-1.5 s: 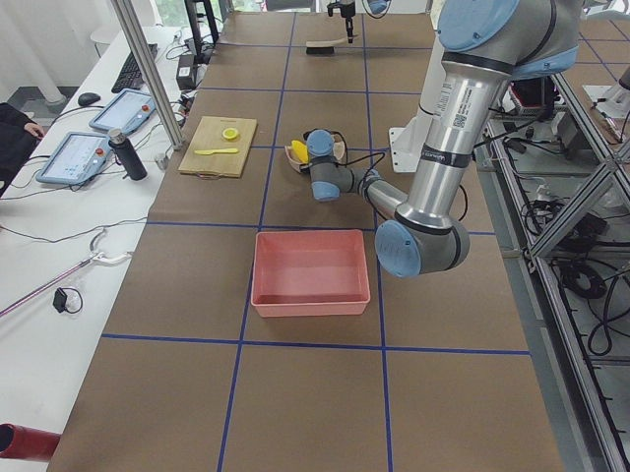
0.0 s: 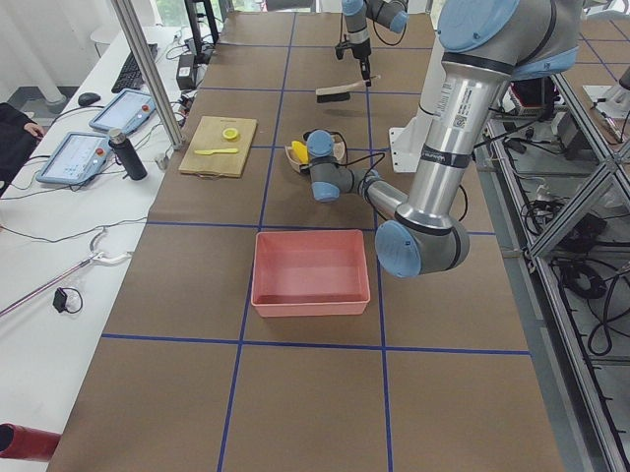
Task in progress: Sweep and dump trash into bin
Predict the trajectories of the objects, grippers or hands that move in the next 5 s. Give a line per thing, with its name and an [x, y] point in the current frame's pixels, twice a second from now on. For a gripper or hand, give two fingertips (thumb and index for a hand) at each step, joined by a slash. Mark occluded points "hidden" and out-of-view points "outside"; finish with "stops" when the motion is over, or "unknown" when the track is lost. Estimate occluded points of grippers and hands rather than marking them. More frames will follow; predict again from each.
beige hand brush with black bristles: [340, 92] [342, 105] [344, 117] [343, 123] [343, 129] [342, 133] [341, 136] [331, 131] [321, 108] [309, 82] [309, 66]
robot's left gripper: [319, 173]/[319, 173] [319, 173]/[319, 173] [319, 173]/[319, 173] [319, 173]/[320, 173] [318, 174]/[319, 173] [318, 174]/[319, 174] [318, 174]/[318, 174] [318, 174]/[318, 174] [318, 171]/[319, 171] [319, 168]/[320, 168] [319, 159]/[319, 159]
robot's right gripper: [373, 88]/[373, 85] [383, 102]/[382, 99] [378, 113]/[378, 110] [376, 119]/[376, 116] [375, 126]/[375, 122] [373, 131]/[373, 127] [371, 136]/[371, 132] [365, 131]/[365, 127] [353, 112]/[354, 108] [343, 80]/[343, 76] [340, 59]/[340, 55]

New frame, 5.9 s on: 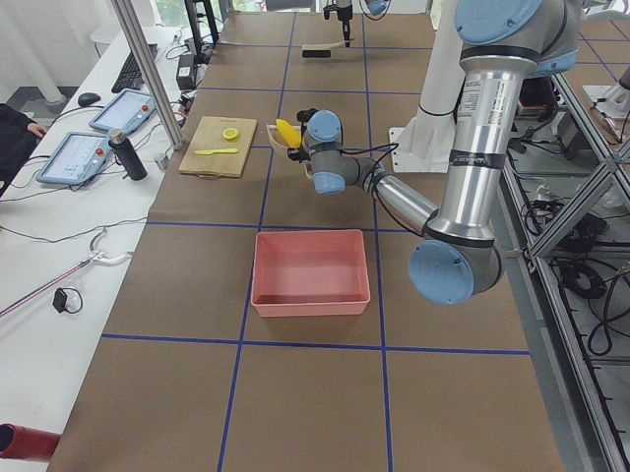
beige dustpan: [296, 143] [303, 175] [309, 208] [308, 245] [303, 267] [292, 269] [280, 273] [267, 276] [260, 274] [259, 266] [262, 252]
yellow corn cob: [289, 134] [298, 166] [305, 198] [303, 236] [299, 258] [294, 258] [295, 258] [297, 259] hidden hidden hidden
yellow-brown potato: hidden hidden hidden hidden [329, 262] [324, 265] hidden hidden hidden hidden [298, 290]
seated person's hand: [46, 129]/[46, 136] [46, 129]/[46, 136] [45, 128]/[45, 135] [25, 121]/[23, 127] [13, 116]/[11, 123] outside outside [10, 120]/[9, 128] [32, 125]/[31, 132] [46, 129]/[45, 135] [46, 130]/[45, 136]
robot's left gripper: [304, 162]/[305, 162] [308, 189]/[308, 189] [327, 229]/[328, 228] [330, 276]/[330, 276] [321, 293]/[321, 292] [306, 290]/[307, 290] [292, 297]/[292, 297] [276, 301]/[277, 301] [269, 299]/[269, 299] [264, 285]/[265, 286] [265, 273]/[266, 273]
robot's right gripper: [353, 48]/[353, 46] [354, 48]/[354, 45] [354, 48]/[354, 44] [344, 40]/[346, 34] [317, 28]/[317, 20] [306, 17]/[306, 9] stops

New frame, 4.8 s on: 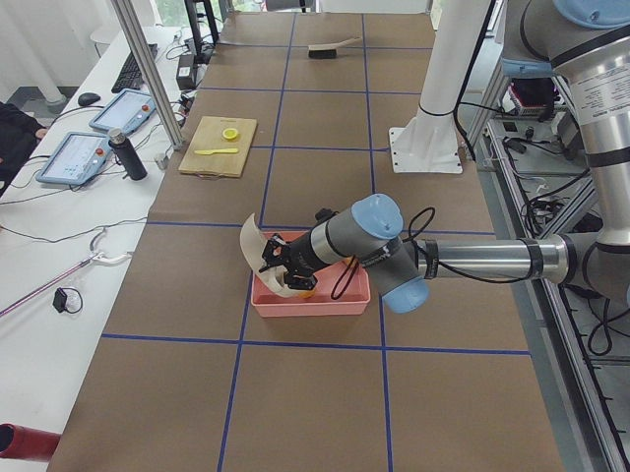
beige dustpan: [261, 256] [263, 246] [265, 216] [266, 174] [288, 161] [313, 153] [321, 154] [323, 158] [325, 161] stops
yellow-brown potato: [304, 290] [286, 290] [280, 290] stops
robot's left gripper: [265, 276]/[265, 276] [266, 268]/[266, 268] [266, 241]/[267, 242] [273, 198]/[273, 198] [296, 176]/[296, 176] [313, 169]/[313, 169] [329, 173]/[330, 173] stops

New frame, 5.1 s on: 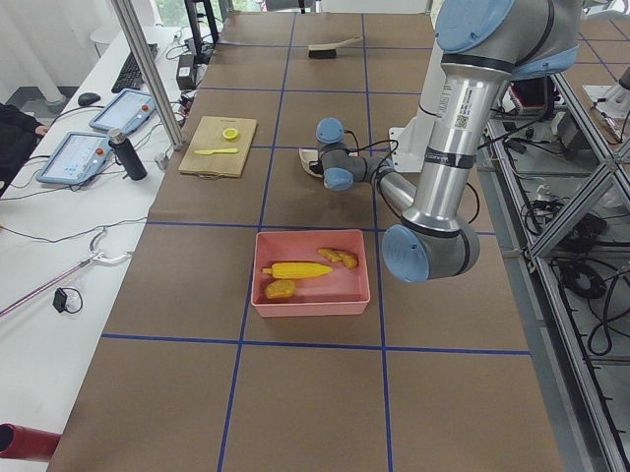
seated person's hand: [47, 128]/[46, 134] [47, 129]/[46, 135] [47, 130]/[46, 136] outside outside [11, 150]/[9, 159] [7, 149]/[5, 156] [9, 150]/[7, 157] [15, 151]/[11, 161] [20, 152]/[15, 163] [25, 149]/[19, 159]
robot's left gripper: [329, 175]/[329, 175] [328, 175]/[328, 175] [325, 173]/[326, 173] [315, 173]/[334, 174] [315, 168]/[339, 169] [303, 170]/[327, 172] [269, 183]/[295, 183] [261, 212]/[283, 197] [274, 284]/[285, 255] [288, 314]/[291, 280] [289, 312]/[291, 278]

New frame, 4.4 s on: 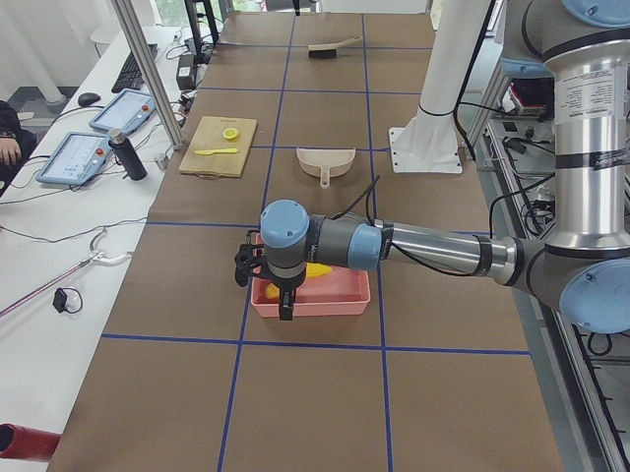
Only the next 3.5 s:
seated person's hand: [20, 152]/[14, 163] [24, 149]/[18, 160] [29, 146]/[23, 157] [33, 143]/[27, 154] [20, 153]/[15, 164] [7, 163]/[3, 174] [18, 151]/[14, 160] [29, 141]/[24, 148]
robot's left gripper: [287, 312]/[291, 278] [288, 313]/[291, 278] [294, 318]/[297, 285] [295, 322]/[301, 288] [290, 318]/[298, 285] [290, 317]/[297, 283] [292, 319]/[299, 285] [294, 321]/[301, 287]

